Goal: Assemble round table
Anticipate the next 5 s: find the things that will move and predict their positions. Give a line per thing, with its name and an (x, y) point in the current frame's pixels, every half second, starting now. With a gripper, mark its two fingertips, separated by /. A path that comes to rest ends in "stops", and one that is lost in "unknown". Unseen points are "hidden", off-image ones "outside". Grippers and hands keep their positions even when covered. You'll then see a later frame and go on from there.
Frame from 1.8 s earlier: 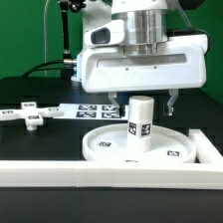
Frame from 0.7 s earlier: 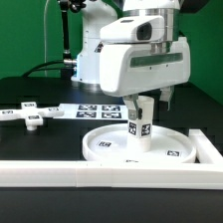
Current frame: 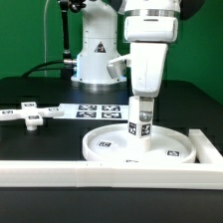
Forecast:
gripper: (146, 120)/(147, 113) (150, 120)/(137, 113) (147, 122)/(125, 114) (151, 122)/(133, 115) (147, 121)/(133, 116) (141, 121)/(141, 115) (136, 119)/(145, 115) (131, 117)/(151, 116) (128, 116)/(154, 115) (110, 85)/(142, 84) (83, 82)/(117, 81)

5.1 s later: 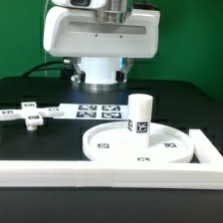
white cross-shaped table base: (31, 114) (31, 114) (31, 114) (31, 114) (31, 114) (31, 114) (31, 114) (31, 114) (32, 114) (33, 114) (49, 106)
gripper: (83, 82)/(117, 81) (52, 90)/(84, 88) (36, 97)/(67, 93) (21, 99)/(47, 93) (19, 103)/(43, 95) (15, 108)/(37, 99) (21, 113)/(42, 103) (20, 115)/(41, 105) (21, 118)/(42, 107) (24, 116)/(38, 109) (24, 116)/(38, 109)

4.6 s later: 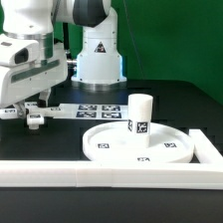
white cross-shaped table base: (33, 114) (53, 104) (73, 95) (99, 84) (113, 76) (132, 69) (159, 65) (152, 68) (145, 74) (143, 80) (141, 85)
gripper: (24, 116)/(38, 109) (24, 116)/(38, 109) (63, 97)/(78, 91) (82, 89)/(97, 84) (108, 72)/(122, 67) (118, 69)/(132, 64) (152, 65)/(165, 59) (142, 70)/(155, 63) (137, 74)/(151, 68) (134, 81)/(148, 74) (133, 86)/(147, 78)

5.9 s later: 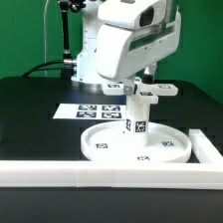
gripper: (132, 93)/(145, 85) (132, 93)/(145, 85) (129, 93)/(146, 86) (126, 90)/(151, 88) (130, 88)/(156, 89) (133, 87)/(155, 91) (130, 85)/(160, 92) (130, 69)/(165, 75) (136, 76)/(174, 76) (139, 79)/(171, 72) (136, 87)/(161, 77)

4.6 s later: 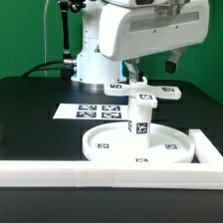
white cross-shaped table base: (142, 92) (142, 92) (142, 92) (141, 93) (141, 93) (139, 94) (140, 95) (141, 95) (142, 96) stops
gripper: (139, 80)/(169, 73) (135, 89)/(160, 79) (130, 95)/(155, 84) (132, 96)/(148, 89) (132, 96)/(149, 89) (125, 96)/(150, 91) (128, 95)/(154, 93) (131, 95)/(152, 95) (131, 85)/(162, 85) (132, 78)/(166, 77) (134, 77)/(174, 72)

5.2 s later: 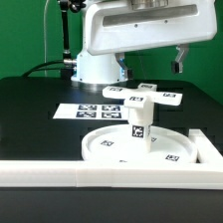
white round tabletop: (140, 149) (140, 149) (140, 149) (140, 149) (140, 149) (140, 149) (140, 149) (140, 149) (140, 149) (138, 148) (135, 148)
white cross-shaped table base: (142, 97) (142, 97) (142, 97) (142, 97) (142, 97) (142, 97) (142, 97) (143, 97) (143, 97) (140, 97) (137, 96)
gripper: (133, 79)/(172, 73) (135, 81)/(165, 74) (143, 80)/(157, 75) (151, 83)/(140, 79) (150, 85)/(131, 80) (146, 93)/(128, 87) (155, 98)/(133, 90) (156, 101)/(134, 94) (150, 100)/(136, 94) (141, 100)/(135, 93) (134, 100)/(142, 94)

